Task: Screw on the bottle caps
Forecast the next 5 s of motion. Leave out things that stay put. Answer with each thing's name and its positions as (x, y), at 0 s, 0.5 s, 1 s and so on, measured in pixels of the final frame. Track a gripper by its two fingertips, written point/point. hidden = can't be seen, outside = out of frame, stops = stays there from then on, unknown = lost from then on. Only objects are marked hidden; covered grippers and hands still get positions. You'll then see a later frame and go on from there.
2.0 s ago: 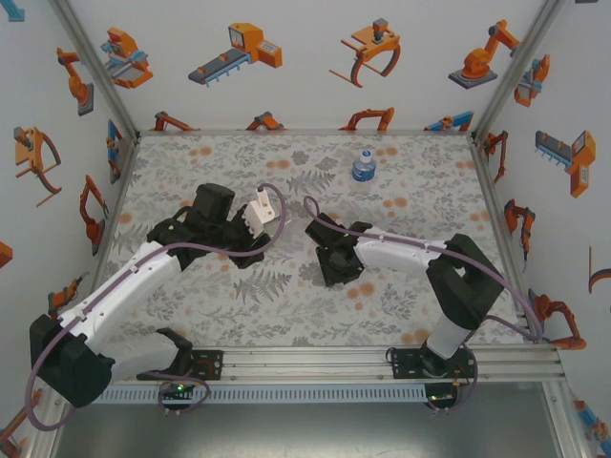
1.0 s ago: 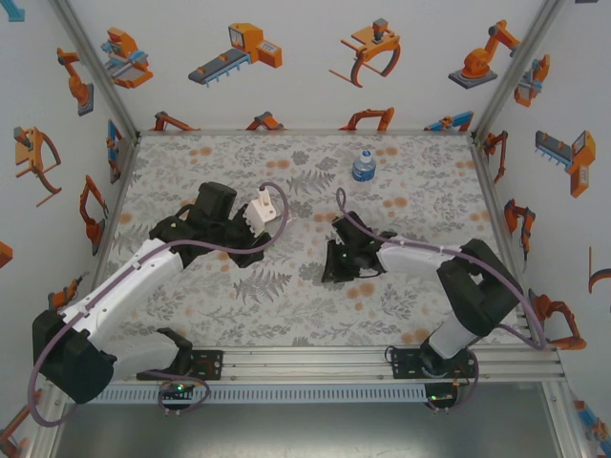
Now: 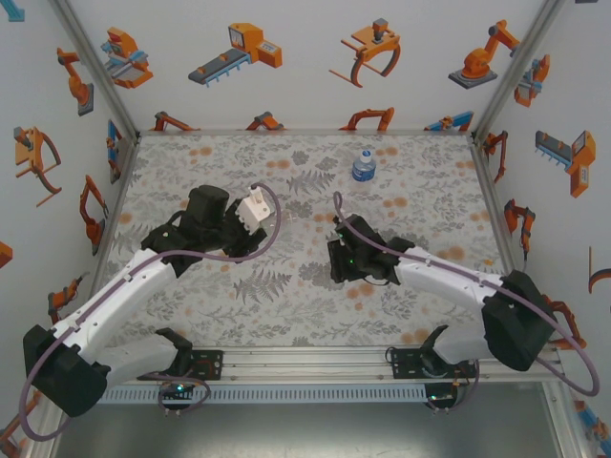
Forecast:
green-label plastic bottle: hidden hidden hidden (256, 239) (267, 255) (271, 263) (272, 268) stops
robot's left gripper: (257, 222)/(268, 237) (257, 221)/(268, 236) (258, 222)/(268, 237) (263, 225)/(272, 241) (275, 240)/(279, 260) (281, 255)/(280, 276) (283, 257)/(281, 279) stops
robot's right gripper: (331, 261)/(345, 258) (324, 268)/(336, 263) (324, 271)/(335, 267) (323, 261)/(333, 257) (314, 247)/(320, 235) (313, 266)/(314, 250) (309, 266)/(309, 250) (308, 270)/(307, 254) (306, 273)/(305, 257) (308, 272)/(307, 256) (312, 272)/(312, 256)

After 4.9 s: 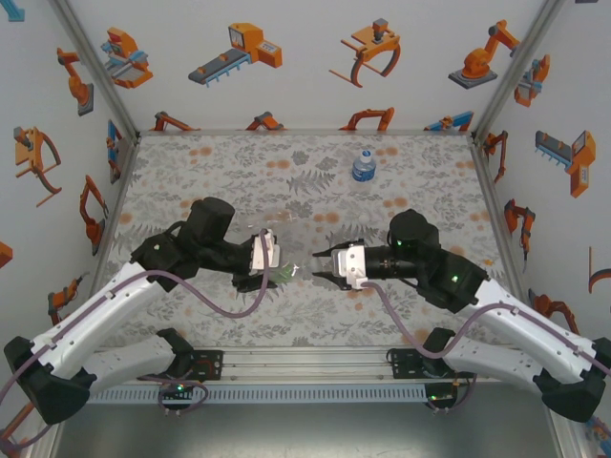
green-label plastic bottle: (275, 273) (264, 259) (256, 246) (249, 234) (248, 231) (249, 231) (250, 231) (251, 232) (261, 246) (266, 264) (266, 275)
robot's left gripper: (287, 261)/(285, 283) (273, 247)/(275, 268) (248, 217)/(259, 232) (250, 216)/(261, 230) (251, 217)/(262, 230) (251, 217)/(262, 231) (252, 218)/(263, 231) (253, 218)/(264, 232) (265, 229)/(273, 245) (277, 256)/(277, 276) (279, 260)/(278, 280)
robot's right gripper: (311, 274)/(310, 257) (317, 253)/(321, 239) (327, 259)/(337, 256) (329, 265)/(339, 264) (327, 267)/(340, 265) (326, 265)/(337, 263) (327, 268)/(339, 266) (327, 268)/(337, 266) (318, 241)/(328, 237) (313, 248)/(316, 234) (305, 267)/(304, 252)

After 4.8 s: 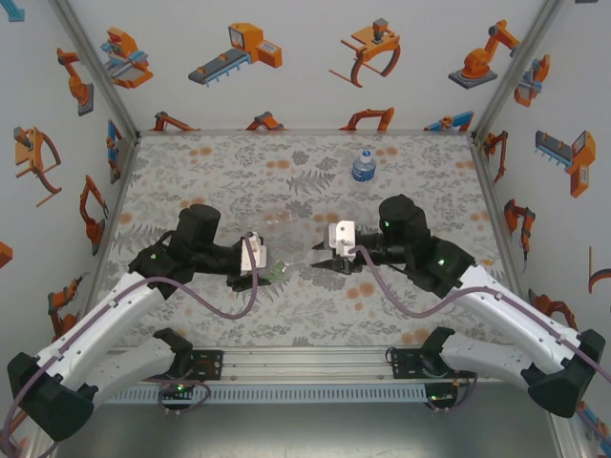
white bottle cap: (313, 257) (308, 263) (302, 268) (297, 274) (293, 268) (291, 264) (290, 260) (294, 260) stops
robot's left gripper: (278, 259)/(278, 279) (278, 261)/(277, 281) (277, 263)/(276, 283) (277, 273)/(275, 293) (276, 274)/(274, 293) (271, 259)/(272, 278) (270, 257)/(271, 276) (276, 256)/(277, 275) (280, 260)/(279, 280) stops
robot's right gripper: (308, 262)/(308, 247) (300, 271)/(298, 255) (297, 273)/(295, 258) (293, 287)/(289, 272) (289, 283)/(287, 269) (286, 243)/(291, 239) (293, 237)/(298, 244) (310, 209)/(319, 213) (307, 240)/(310, 218) (300, 271)/(298, 250) (295, 271)/(293, 256)

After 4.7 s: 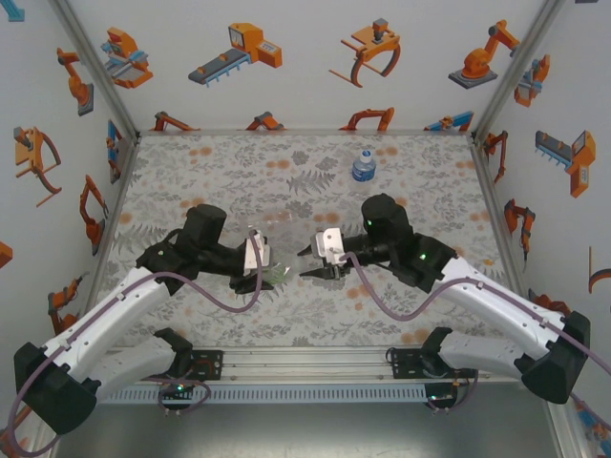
green-label plastic bottle: (270, 276) (269, 271) (269, 266) (269, 261) (305, 239) (329, 199) (337, 180) stops
white bottle cap: (298, 264) (297, 259) (296, 255) (297, 249) hidden hidden hidden hidden hidden (339, 160) (339, 160)
robot's left gripper: (282, 263)/(280, 283) (280, 264)/(279, 283) (279, 255)/(280, 273) (275, 245)/(279, 275) (268, 231)/(278, 268) (248, 205)/(272, 231) (238, 203)/(264, 224) (228, 198)/(258, 217) (228, 195)/(258, 213) (252, 192)/(272, 215) (266, 188)/(274, 211)
robot's right gripper: (297, 273)/(294, 255) (293, 261)/(295, 248) (304, 232)/(311, 237) (305, 228)/(311, 234) (328, 202)/(338, 205) (332, 160)/(342, 160) (337, 147)/(347, 146) (334, 146)/(349, 145) (340, 144)/(357, 143) (351, 183)/(372, 179) (368, 204)/(390, 200)

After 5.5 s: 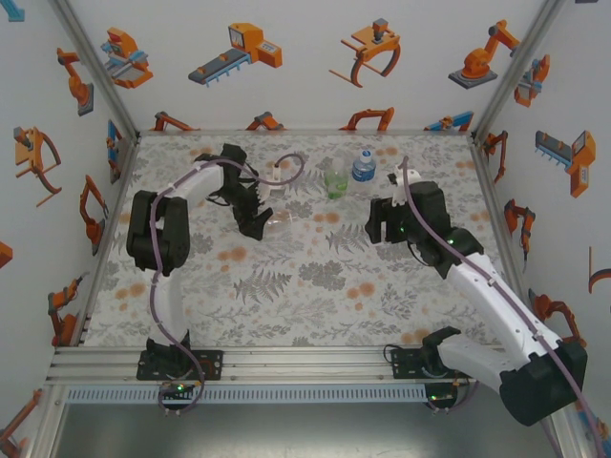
clear plastic bottle: (271, 221) (271, 221) (272, 221) (269, 220) (245, 206) (237, 209) (235, 207) (235, 205) (238, 209) (241, 216) (242, 217)
robot's left gripper: (270, 213)/(275, 229) (271, 218)/(274, 230) (276, 215)/(280, 229) (269, 219)/(274, 232) (247, 197)/(256, 213) (235, 204)/(246, 218) (231, 200)/(244, 215) (233, 200)/(246, 215) (236, 205)/(249, 220) (236, 212)/(248, 229) (239, 213)/(251, 229)
robot's right gripper: (370, 211)/(391, 208) (369, 218)/(390, 214) (370, 219)/(391, 216) (368, 221)/(389, 218) (360, 226)/(381, 224) (359, 209)/(379, 209) (358, 206)/(373, 206) (361, 205)/(371, 205) (353, 218)/(363, 217) (326, 255)/(336, 252) (324, 267)/(336, 265)

